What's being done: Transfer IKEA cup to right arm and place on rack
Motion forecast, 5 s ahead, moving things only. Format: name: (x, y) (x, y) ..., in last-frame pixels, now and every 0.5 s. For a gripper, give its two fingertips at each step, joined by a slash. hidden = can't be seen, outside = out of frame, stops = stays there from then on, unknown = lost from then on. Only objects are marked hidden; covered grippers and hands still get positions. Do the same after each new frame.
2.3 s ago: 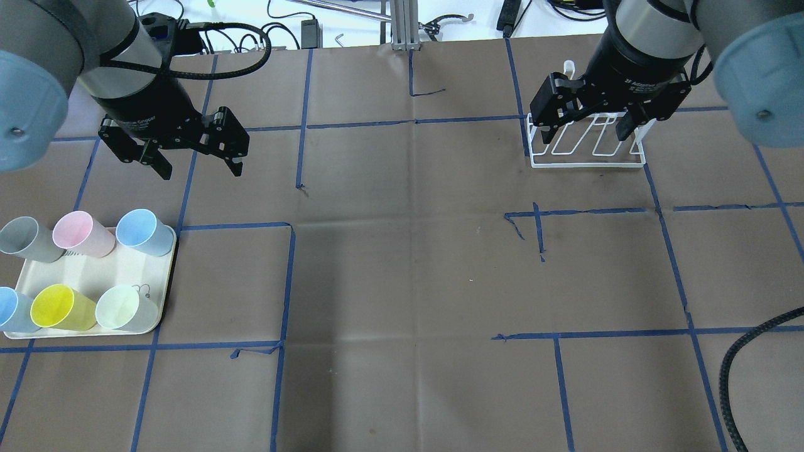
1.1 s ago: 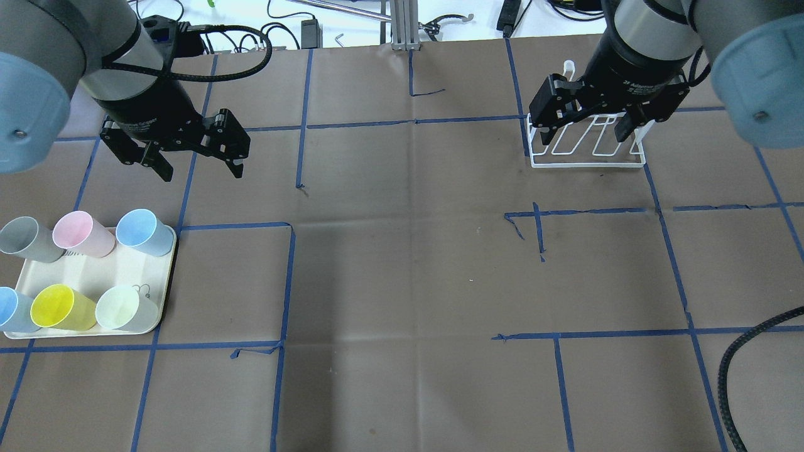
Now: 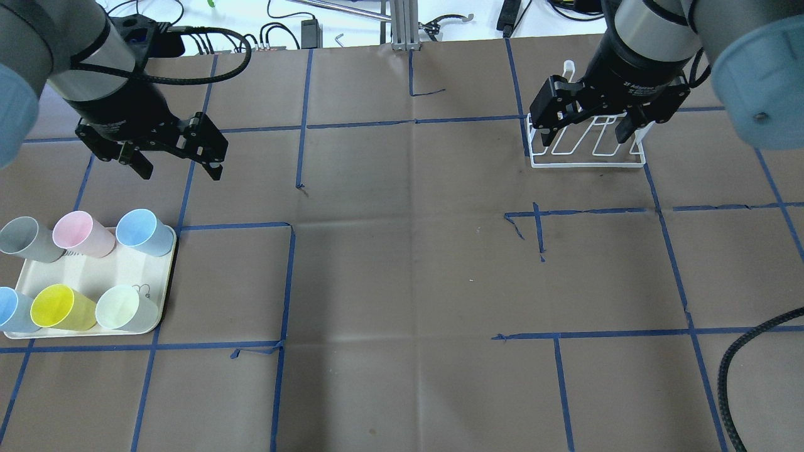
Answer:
light blue cup: (146, 234) (146, 234) (146, 234) (146, 234) (146, 234) (146, 234) (146, 234) (146, 234) (142, 237) (122, 243) (110, 201)
robot's left gripper: (154, 175)/(218, 175) (85, 179)/(147, 181) (62, 199)/(119, 201) (85, 217)/(138, 219) (115, 234)/(164, 236) (130, 235)/(176, 235) (137, 231)/(181, 231) (144, 232)/(176, 232) (153, 233)/(154, 233) (131, 235)/(132, 235) (114, 192)/(116, 192)
robot's right gripper: (547, 141)/(614, 138) (547, 138)/(614, 136) (547, 142)/(615, 139) (548, 144)/(615, 141) (544, 145)/(610, 142) (536, 131)/(599, 129) (490, 75)/(545, 88) (454, 73)/(503, 102) (449, 51)/(492, 86) (445, 70)/(477, 112) (444, 66)/(461, 115)

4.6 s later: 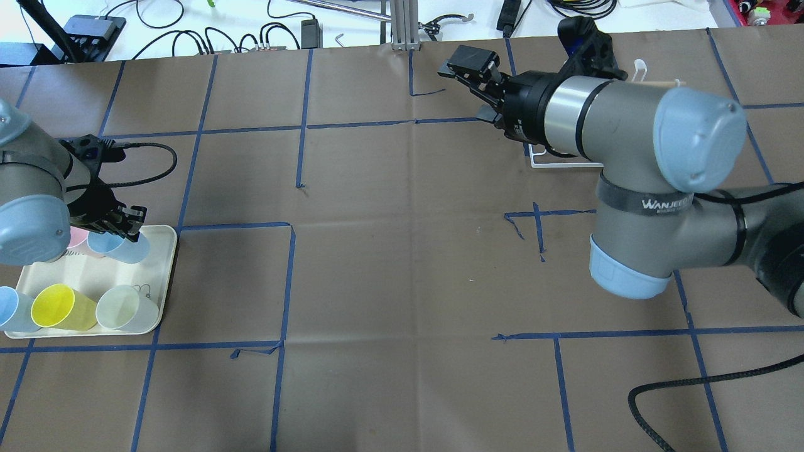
light blue cup: (119, 244) (109, 196) (165, 144) (230, 92) (306, 79) (350, 95) (383, 119) stops
robot's left gripper: (129, 233)/(130, 233) (117, 186)/(119, 186) (180, 141)/(182, 141) (249, 79)/(250, 79) (311, 83)/(312, 83) (363, 112)/(363, 113) (388, 137)/(389, 138) stops
robot's right gripper: (445, 72)/(476, 115) (444, 65)/(460, 115) (446, 74)/(458, 124) (447, 74)/(459, 123) (448, 76)/(459, 125) (449, 85)/(460, 133) (453, 82)/(463, 132) (454, 90)/(458, 145) (435, 98)/(442, 155) (412, 92)/(422, 149) (397, 82)/(408, 138)

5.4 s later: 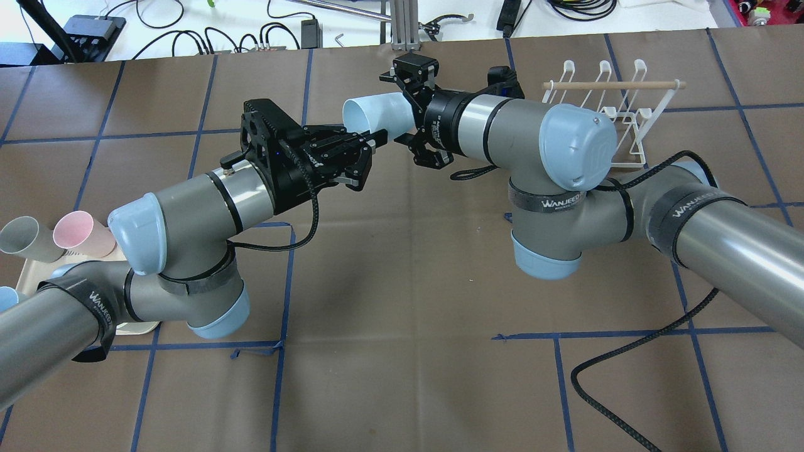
light blue cup: (379, 117) (379, 116) (376, 114) (374, 115) (373, 116) (375, 109) (407, 84) (458, 60) (515, 42) (574, 22) (570, 35)
robot's left gripper: (385, 134)/(386, 134) (385, 134)/(386, 134) (385, 132)/(386, 133) (384, 132)/(386, 133) (362, 120)/(393, 140) (310, 106)/(350, 125) (243, 105)/(284, 108) (212, 114)/(261, 107) (177, 144)/(237, 139) (151, 185)/(218, 179) (88, 248)/(157, 244)
robot's right gripper: (386, 78)/(398, 133) (380, 80)/(392, 133) (377, 86)/(387, 129) (374, 88)/(384, 127) (374, 88)/(384, 127) (376, 82)/(385, 122) (400, 53)/(411, 93) (481, 18)/(501, 50) outside/(578, 7) outside (577, 0)/(613, 1)

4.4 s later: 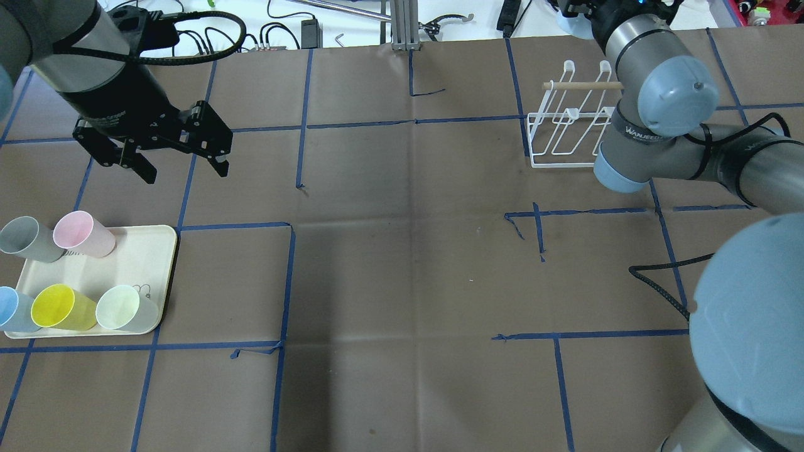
light blue cup: (574, 20) (571, 32) (568, 45) (565, 60) (562, 83) stops
white cup: (127, 309) (127, 309) (127, 309) (127, 309) (127, 309) (127, 309) (127, 309) (124, 312) (106, 305) (89, 265) (114, 188)
robot's left gripper: (156, 178)/(222, 172) (100, 234)/(169, 230) (36, 307)/(102, 301) (44, 315)/(104, 309) (87, 313)/(139, 309) (108, 314)/(156, 309) (118, 316)/(164, 313) (133, 316)/(148, 315) (125, 306)/(127, 306) (98, 268)/(100, 268) (123, 175)/(125, 175)
robot's right gripper: outside outside (567, 15)/(601, 16) (556, 28)/(588, 29) (550, 25)/(595, 27) outside outside outside/(572, 0) (486, 11)/(515, 53) (487, 14)/(498, 70) (487, 14)/(497, 71)

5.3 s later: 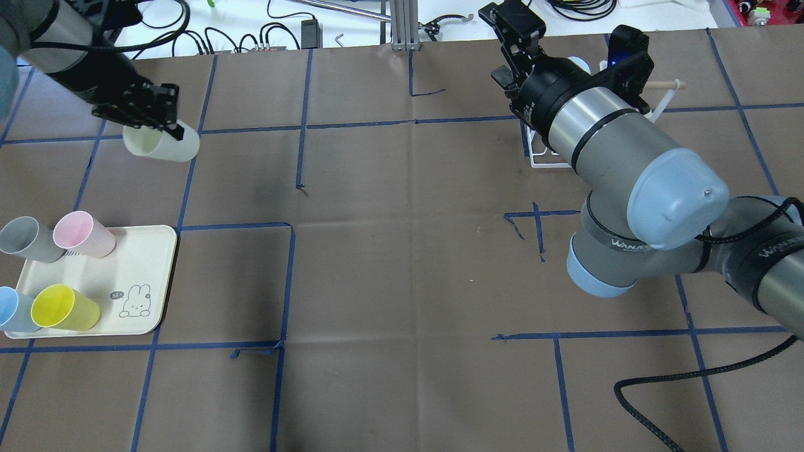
white cup: (162, 139) (259, 83) (305, 79) (343, 84) (380, 88) (391, 92) stops
robot's left gripper: (178, 136)/(180, 136) (277, 80)/(279, 79) (322, 67)/(323, 68) (357, 93)/(359, 93) (400, 106)/(401, 107) (404, 110)/(405, 110) stops
robot's right gripper: (487, 10)/(497, 67) (488, 4)/(497, 62) (488, 37)/(493, 92) (488, 52)/(487, 109) (456, 71)/(459, 127) (445, 79)/(450, 135) (431, 70)/(439, 125) (411, 61)/(420, 115) (399, 62)/(410, 115) (392, 64)/(403, 112) (390, 67)/(399, 105)

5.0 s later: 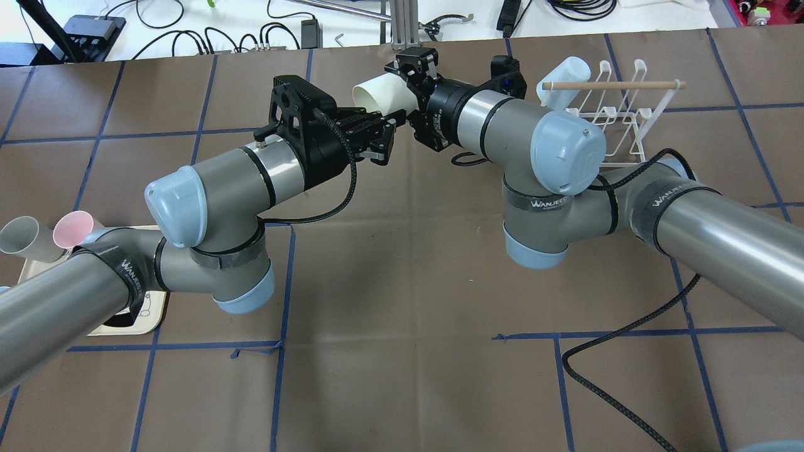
white cup: (388, 95) (387, 95) (387, 94) (418, 56) (489, 29) (559, 28) (614, 22) (646, 21) (651, 33) (645, 48) (637, 70)
robot's left gripper: (403, 115)/(404, 115) (390, 104)/(410, 114) (359, 99)/(401, 115) (283, 106)/(325, 105) (210, 140)/(259, 127) (161, 188)/(220, 176) (145, 204)/(212, 198) (152, 197)/(218, 190) (164, 183)/(228, 174) (168, 171)/(231, 162) (172, 166)/(234, 157)
robot's right gripper: (390, 67)/(399, 105) (390, 66)/(398, 104) (390, 63)/(399, 101) (420, 23)/(428, 62) outside/(507, 22) outside/(588, 10) outside outside outside (637, 24)/(673, 24) (632, 30)/(676, 32)

